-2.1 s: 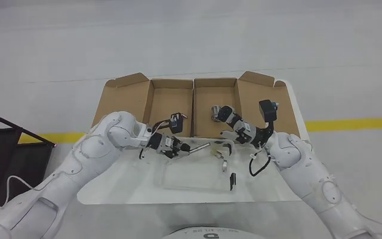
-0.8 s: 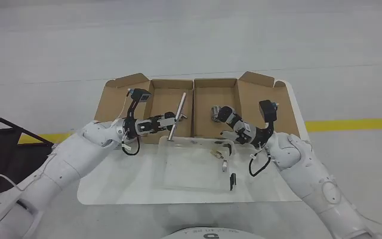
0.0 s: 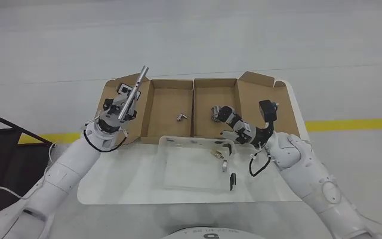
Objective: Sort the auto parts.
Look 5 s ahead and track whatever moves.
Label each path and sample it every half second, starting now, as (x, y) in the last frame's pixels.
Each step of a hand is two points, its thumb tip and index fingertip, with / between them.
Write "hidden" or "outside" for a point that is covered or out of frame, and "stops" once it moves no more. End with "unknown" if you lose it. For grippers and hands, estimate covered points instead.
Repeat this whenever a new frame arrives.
silver metal rod: (133, 93) (130, 88) (146, 91) (159, 96) (168, 104) (165, 108) (170, 111) (177, 111) stops
left robot hand: (130, 100)/(133, 99) (127, 97)/(131, 96) (145, 97)/(145, 96) (160, 100)/(157, 99) (169, 106)/(166, 106) (167, 110)/(164, 111) (174, 108)/(165, 111) (177, 101)/(167, 107) (157, 95)/(148, 97) (153, 94)/(144, 95) (153, 94)/(144, 95)
right robot hand: (221, 133)/(218, 117) (221, 133)/(218, 117) (221, 133)/(218, 117) (221, 133)/(218, 117) (221, 133)/(218, 117) (221, 133)/(218, 117) (221, 133)/(218, 117) (218, 136)/(216, 118) (208, 149)/(213, 126) (216, 165)/(223, 134) (231, 164)/(242, 135)

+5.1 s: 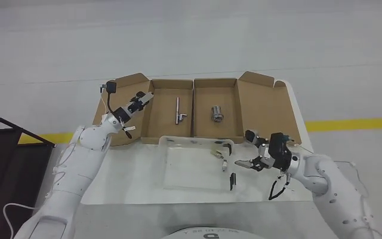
right robot hand: (235, 163)/(247, 134) (234, 168)/(247, 140) (231, 168)/(245, 143) (224, 166)/(233, 145) (222, 164)/(233, 142) (222, 163)/(238, 137) (217, 161)/(233, 139) (210, 159)/(221, 144) (207, 161)/(215, 148) (202, 166)/(212, 150) (206, 164)/(215, 149)

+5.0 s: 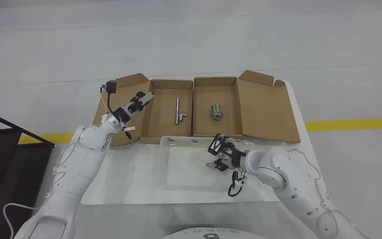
brass fitting: hidden hidden (211, 155) (213, 154) (211, 153) (209, 152) (200, 149) (199, 144) (203, 140) (199, 146) (207, 135)
right robot hand: (206, 164)/(215, 149) (206, 163)/(215, 149) (201, 162)/(210, 149) (204, 161)/(213, 149) (205, 158)/(212, 148) (205, 155)/(210, 147) (198, 152)/(202, 145) (198, 149)/(201, 140) (204, 142)/(207, 133) (201, 147)/(202, 137) (212, 134)/(208, 123)

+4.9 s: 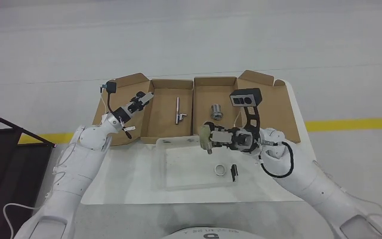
brass fitting: (205, 139) (214, 122) (224, 119) (238, 98) (226, 115) (228, 121) (220, 128) (222, 127) hidden hidden hidden
right robot hand: (211, 137)/(207, 126) (218, 121)/(216, 112) (227, 122)/(230, 112) (238, 97)/(244, 94) (224, 114)/(229, 112) (227, 119)/(233, 117) (217, 114)/(225, 110) (232, 124)/(226, 119) (236, 135)/(224, 124) (215, 151)/(221, 135) (203, 160)/(220, 141)

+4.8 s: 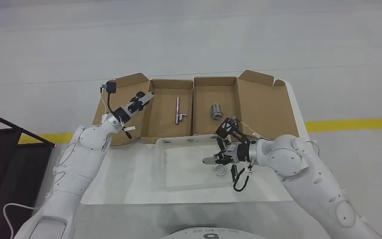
silver metal ring: (220, 170) (220, 170) (220, 170) (220, 170) (218, 169) (214, 168) (213, 169) (212, 169) (213, 168) (213, 167) (213, 164)
right robot hand: (203, 161)/(218, 141) (204, 160)/(221, 141) (214, 165)/(220, 154) (217, 169)/(222, 158) (214, 169)/(219, 159) (211, 169)/(216, 160) (209, 170)/(215, 160) (210, 167)/(215, 157) (212, 163)/(217, 153) (214, 158)/(219, 149) (211, 163)/(215, 154)

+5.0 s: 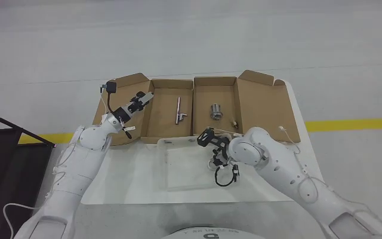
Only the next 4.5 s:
silver metal ring: (213, 164) (211, 163) (210, 162) (206, 161) (199, 157) (207, 147) (215, 137) (222, 124) (230, 108) (227, 103)
right robot hand: (211, 163)/(215, 154) (208, 164)/(212, 155) (207, 163)/(210, 154) (204, 159)/(208, 151) (199, 153)/(202, 146) (207, 143)/(208, 136) (215, 134)/(215, 125) (224, 121)/(223, 112) (232, 107)/(232, 98) (229, 101)/(233, 93)

